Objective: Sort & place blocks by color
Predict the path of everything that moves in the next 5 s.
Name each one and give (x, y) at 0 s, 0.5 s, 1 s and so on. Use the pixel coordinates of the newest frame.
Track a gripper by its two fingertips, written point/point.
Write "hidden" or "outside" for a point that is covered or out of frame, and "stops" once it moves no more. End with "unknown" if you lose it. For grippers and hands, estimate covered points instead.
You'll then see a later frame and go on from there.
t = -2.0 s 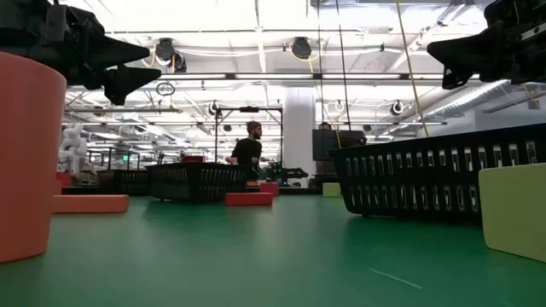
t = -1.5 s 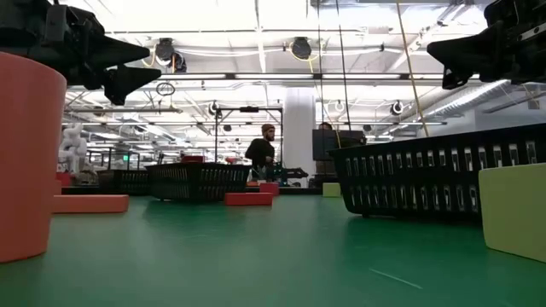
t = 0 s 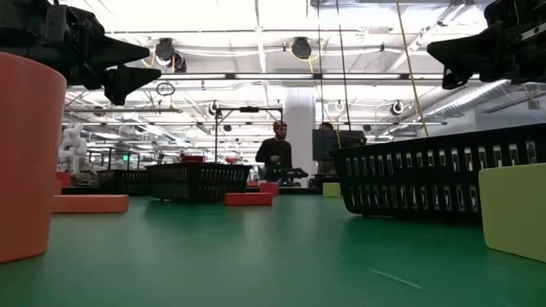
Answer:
robot's left gripper: (162, 73)/(150, 53) (162, 73)/(150, 53) (161, 74)/(150, 52) (161, 80)/(150, 60) (162, 82)/(153, 63) (166, 80)/(164, 62) (177, 69)/(185, 58) (186, 100)/(193, 91) (189, 102)/(196, 93) (195, 105)/(203, 97) (196, 106)/(204, 98)
robot's right gripper: (430, 51)/(430, 51) (430, 51)/(430, 51) (431, 37)/(431, 37) (429, 39)/(428, 39) (418, 59)/(414, 66) (411, 63)/(409, 79) (378, 72)/(381, 76) (400, 132)/(398, 127) (411, 169)/(407, 161) (406, 179)/(405, 169) (405, 191)/(403, 183)

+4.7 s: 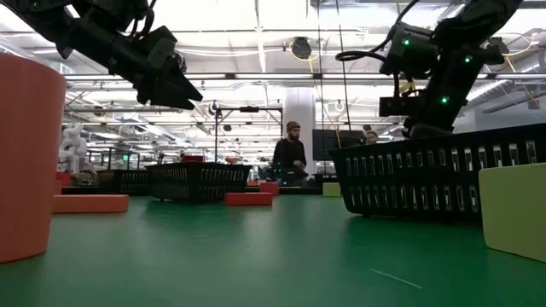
green rectangular block: hidden hidden hidden hidden hidden (419, 86) (411, 125) (398, 195) stops
robot's right gripper: (404, 181)/(402, 171) (403, 191)/(402, 182) (403, 191)/(402, 186) (398, 178)/(396, 176) (401, 85)/(391, 96) (416, 60)/(399, 78) (413, 95)/(396, 110) (402, 95)/(381, 114) (342, 109)/(342, 115) (283, 108)/(278, 116) (273, 179)/(266, 181)

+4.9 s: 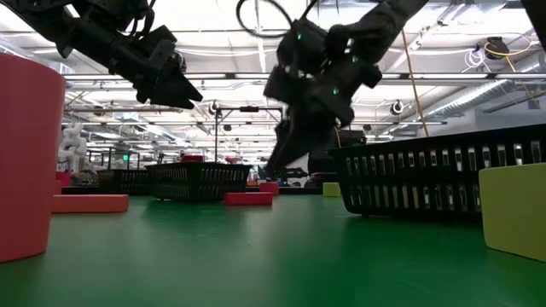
flat red block: (248, 199) (248, 199) (248, 199) (248, 199) (247, 199) (235, 166) (223, 133) (215, 145) (215, 181) (218, 190) (218, 190)
robot's left gripper: (195, 107)/(203, 99) (195, 107)/(203, 99) (195, 107)/(203, 99) (195, 107)/(203, 99) (195, 107)/(203, 100) (195, 108)/(203, 100) (196, 105)/(205, 96) (196, 105)/(205, 97) (195, 107)/(203, 99) (180, 126)/(190, 115) (150, 138)/(164, 129)
robot's right gripper: (277, 171)/(269, 174) (263, 180)/(257, 181) (264, 186)/(259, 185) (260, 198)/(256, 195) (262, 204)/(258, 202) (252, 155)/(247, 154) (234, 125)/(234, 126) (225, 132)/(226, 132) (222, 126)/(225, 125) (241, 112)/(246, 112) (271, 92)/(274, 92)

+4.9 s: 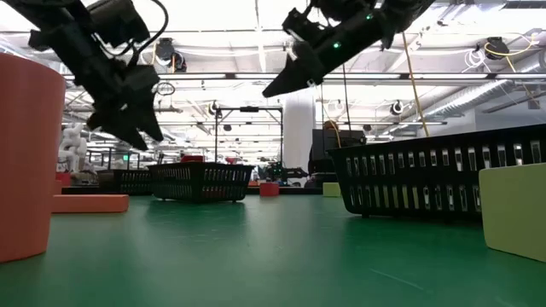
orange block: (46, 190) (46, 190) (46, 190) (46, 190) (46, 190) (46, 190) (47, 190) (56, 190) (87, 190) (101, 190) (101, 190)
robot's left gripper: (149, 148)/(163, 140) (133, 99)/(139, 94) (50, 125)/(34, 129) (45, 147)/(11, 149) (66, 158)/(35, 163) (54, 158)/(56, 173) (29, 179)/(36, 194) (51, 186)/(60, 200) (100, 179)/(104, 191) (124, 150)/(114, 155) (125, 148)/(92, 150)
robot's right gripper: (265, 95)/(269, 95) (290, 75)/(293, 76) (305, 46)/(307, 49) (305, 46)/(308, 49) (305, 46)/(308, 49) (305, 48)/(308, 51) (303, 40)/(306, 42) stops

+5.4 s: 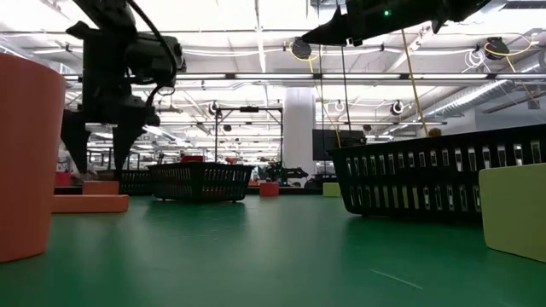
orange block: (101, 190) (101, 186) (101, 182) (106, 167) (113, 146) (129, 148) (130, 181) stops
robot's left gripper: (118, 170)/(84, 175) (120, 187)/(87, 196) (104, 189)/(89, 193) (119, 152)/(108, 155) (112, 141)/(112, 145) (126, 145)/(130, 148) (123, 142)/(136, 152) (121, 137)/(131, 144) (171, 109)/(186, 100) (185, 128)/(196, 113) (186, 109)/(192, 94)
robot's right gripper: (303, 39)/(306, 40) (303, 39)/(306, 40) (303, 39)/(306, 40) (303, 39)/(306, 40) (303, 39)/(306, 40) (303, 38)/(306, 39) (303, 38)/(306, 39) (309, 58)/(313, 56) (323, 88)/(329, 87) (351, 118)/(361, 115) (333, 159)/(339, 157)

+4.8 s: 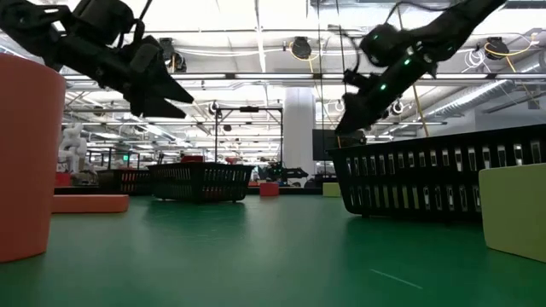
green rounded block: (333, 189) (333, 189) (333, 189) (334, 184) (339, 162) (365, 136) (397, 116) (428, 140) (437, 196) stops
robot's left gripper: (187, 115)/(194, 100) (186, 109)/(191, 94) (185, 113)/(189, 98) (183, 118)/(187, 102) (183, 118)/(187, 102) (181, 120)/(189, 103) (181, 121)/(189, 102) (180, 122)/(188, 102) (174, 118)/(167, 93) (139, 131)/(118, 113) (102, 184)/(71, 183)
robot's right gripper: (336, 134)/(343, 133) (328, 167)/(336, 165) (327, 185)/(336, 183) (325, 196)/(332, 193) (335, 177)/(337, 176) (360, 131)/(354, 134) (403, 115)/(389, 121) (430, 135)/(414, 141) (417, 110)/(390, 132) (402, 107)/(379, 129) (397, 108)/(378, 129)

